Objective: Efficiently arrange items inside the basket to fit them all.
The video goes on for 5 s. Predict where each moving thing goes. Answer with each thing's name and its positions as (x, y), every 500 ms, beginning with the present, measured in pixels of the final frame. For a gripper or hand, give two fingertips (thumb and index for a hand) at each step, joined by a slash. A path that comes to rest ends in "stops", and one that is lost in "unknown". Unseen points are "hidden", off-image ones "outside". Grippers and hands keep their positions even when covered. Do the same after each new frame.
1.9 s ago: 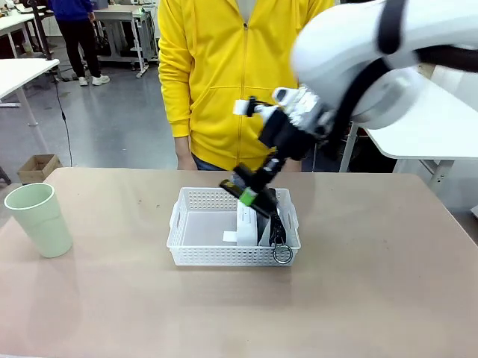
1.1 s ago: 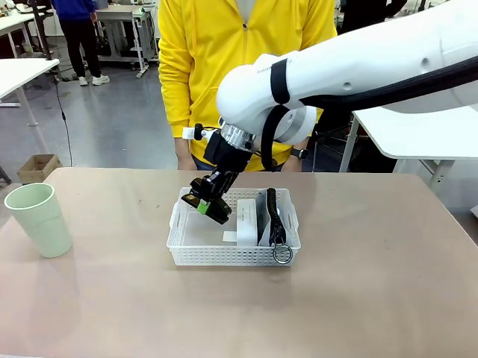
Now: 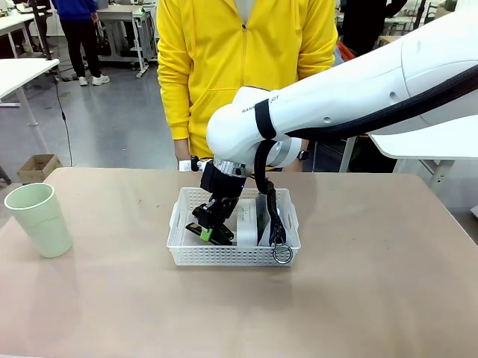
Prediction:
black stapler: (210, 233) (211, 236) (211, 233) (211, 233) (211, 233) (211, 232) (220, 229) (231, 226) stops
hand on the left: (195, 176)/(190, 186) (194, 176)/(189, 186) (194, 175)/(189, 186) (193, 169)/(188, 180) (191, 166)/(190, 178) (197, 195)/(198, 215) (210, 210)/(211, 232) (213, 193)/(217, 212) (190, 157)/(187, 164) (174, 174)/(170, 186) (172, 176)/(168, 188)
hand on the right: (282, 175)/(286, 185) (281, 175)/(285, 185) (281, 174)/(285, 184) (276, 171)/(281, 181) (240, 161)/(238, 173) (208, 180)/(206, 205) (199, 195)/(208, 226) (212, 182)/(225, 210) (258, 151)/(255, 160) (267, 172)/(270, 183) (269, 173)/(273, 183)
robot's right gripper: (218, 230)/(200, 238) (217, 230)/(200, 239) (217, 215)/(197, 226) (263, 162)/(245, 160) (367, 184)/(377, 168) (406, 222)/(422, 196) (408, 211)/(426, 187) stops

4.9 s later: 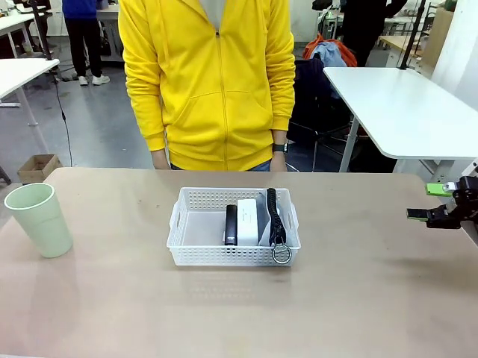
hand on the left: (172, 177)/(168, 188) (173, 175)/(170, 186) (175, 174)/(171, 185) (184, 173)/(180, 184) (193, 172)/(189, 183) (201, 172)/(196, 183) stops
hand on the right: (269, 172)/(273, 183) (270, 174)/(273, 184) (267, 175)/(271, 185) (275, 175)/(279, 185) (282, 175)/(286, 185) (288, 175)/(292, 185) stops
robot's left gripper: outside outside outside outside outside outside outside/(7, 233) (14, 260)/(27, 235) (24, 258)/(36, 234) (33, 250)/(43, 224) (40, 252)/(49, 226)

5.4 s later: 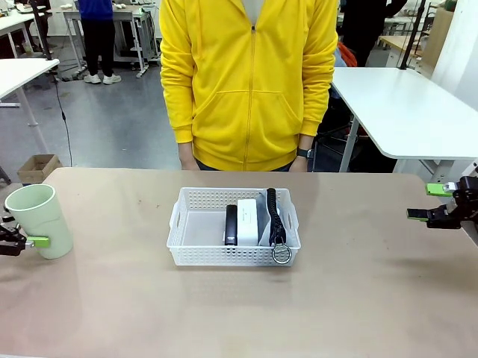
light green plastic cup: (41, 221) (41, 222) (42, 222) (39, 219) hidden hidden hidden (30, 150) (120, 170) (164, 179) (178, 181)
robot's left gripper: (46, 243)/(54, 218) (47, 239)/(56, 216) (56, 233)/(59, 226) (56, 228)/(57, 224) (12, 214)/(16, 201) outside outside (30, 177)/(28, 161) (147, 176)/(134, 167) (167, 193)/(150, 189) (181, 200)/(163, 197)

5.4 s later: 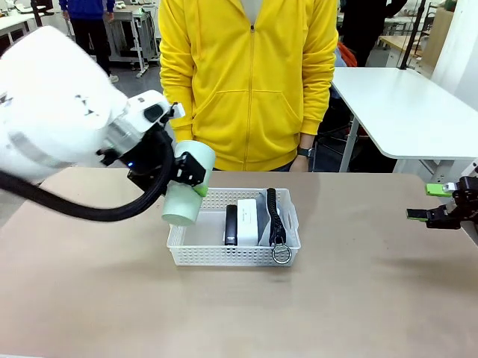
light green plastic cup: (189, 182) (201, 180) (203, 191) (198, 202) (197, 214) (200, 220) (203, 220) stops
robot's left gripper: (205, 192)/(176, 196) (219, 179)/(188, 184) (222, 193)/(191, 196) (218, 200)/(186, 202) (213, 220)/(182, 221) (218, 231)/(188, 231) (219, 229)/(187, 229) (221, 227)/(187, 226) (230, 196)/(195, 199) (194, 163)/(164, 178) (62, 154)/(75, 181)

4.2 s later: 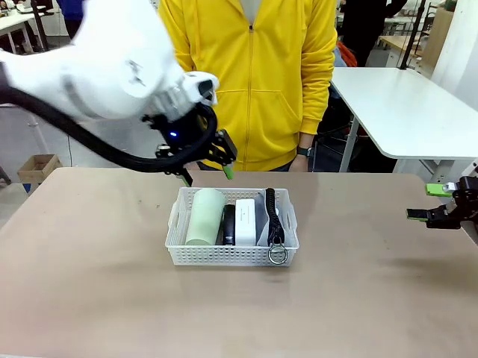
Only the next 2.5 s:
robot's left gripper: (230, 179)/(193, 184) (137, 165)/(125, 185) (19, 157)/(45, 187) outside/(30, 221) outside/(25, 213) outside/(26, 213)

